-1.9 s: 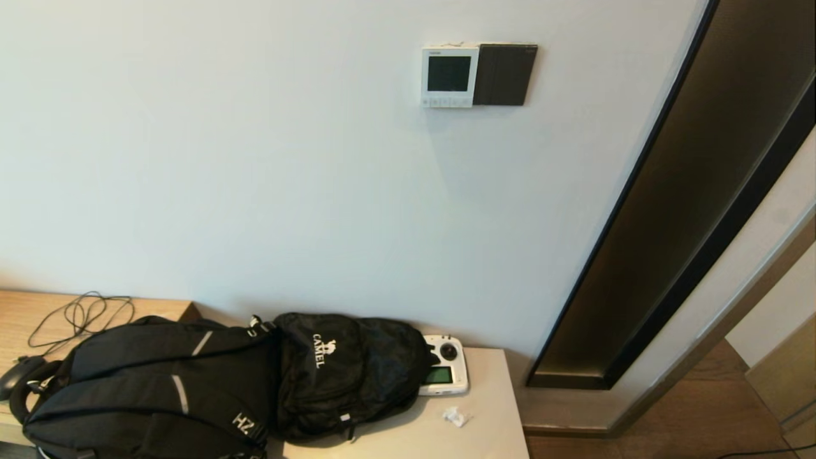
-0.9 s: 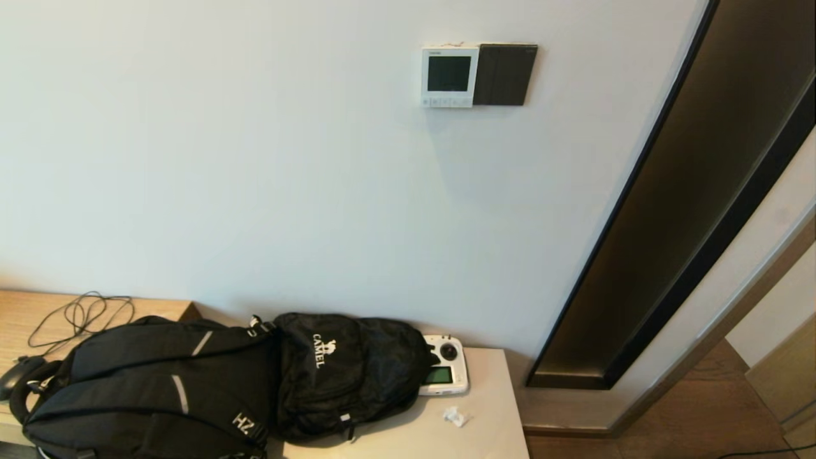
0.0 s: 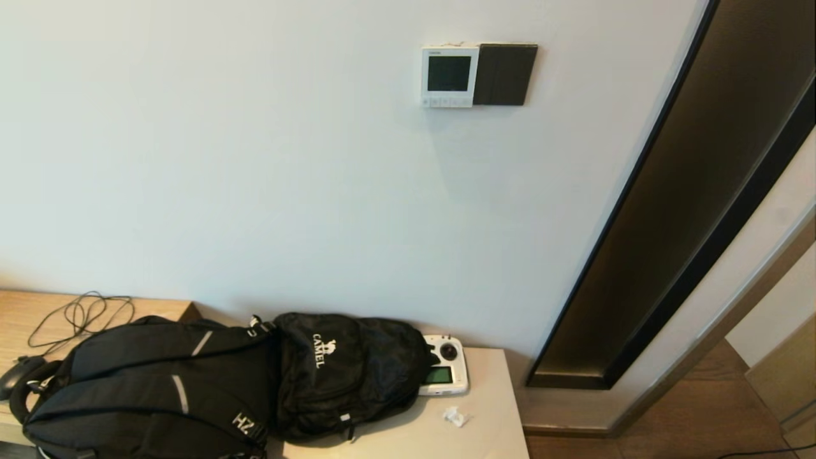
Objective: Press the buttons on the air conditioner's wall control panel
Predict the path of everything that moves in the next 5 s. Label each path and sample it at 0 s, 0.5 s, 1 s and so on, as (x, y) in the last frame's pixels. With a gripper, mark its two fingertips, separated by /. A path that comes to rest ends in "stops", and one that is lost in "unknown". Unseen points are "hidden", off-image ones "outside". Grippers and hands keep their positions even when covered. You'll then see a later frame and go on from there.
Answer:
robot's right gripper: outside outside outside (775, 240)/(778, 239) (681, 192)/(684, 192) (613, 146)/(616, 145) (552, 120)/(555, 120) (520, 113)/(522, 113) (499, 105)/(502, 105) (480, 98)/(483, 97) (475, 100)/(478, 99)

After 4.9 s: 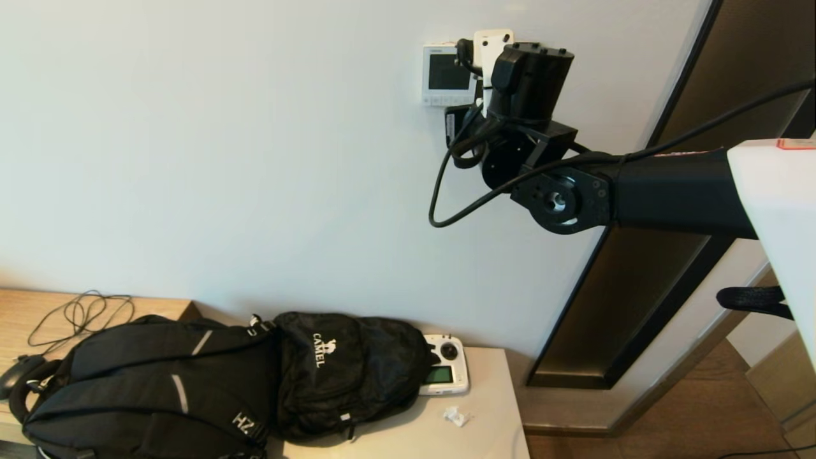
robot's right gripper: (476, 100)/(478, 100) (472, 102)/(474, 102) (470, 106)/(472, 105) (477, 102)/(479, 102) (477, 99)/(480, 99) (474, 99)/(477, 98) (475, 97)/(477, 97) (471, 98)/(474, 97) (464, 101)/(466, 101) (462, 102)/(465, 101) (448, 107)/(450, 106)

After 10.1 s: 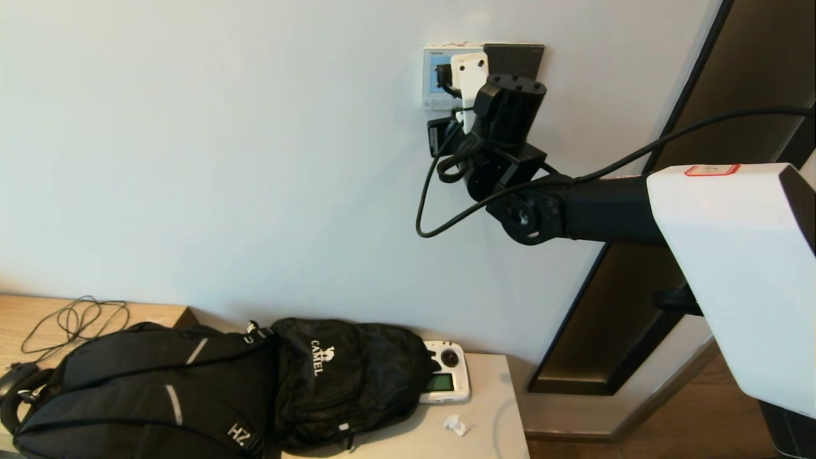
robot's right gripper: (456, 105)/(458, 105) (452, 102)/(455, 101) (448, 96)/(450, 96) (469, 58)/(472, 57) (584, 46)/(587, 46) (757, 95)/(761, 95) outside outside outside outside outside

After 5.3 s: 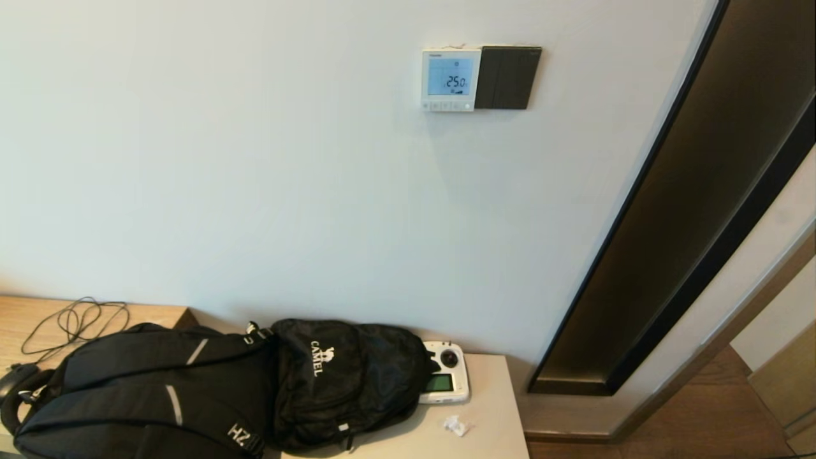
robot's right gripper: outside outside outside outside outside outside (762, 144)/(765, 144) (626, 106)/(629, 106) (542, 84)/(544, 84) (489, 80)/(491, 80) (465, 90)/(467, 89)

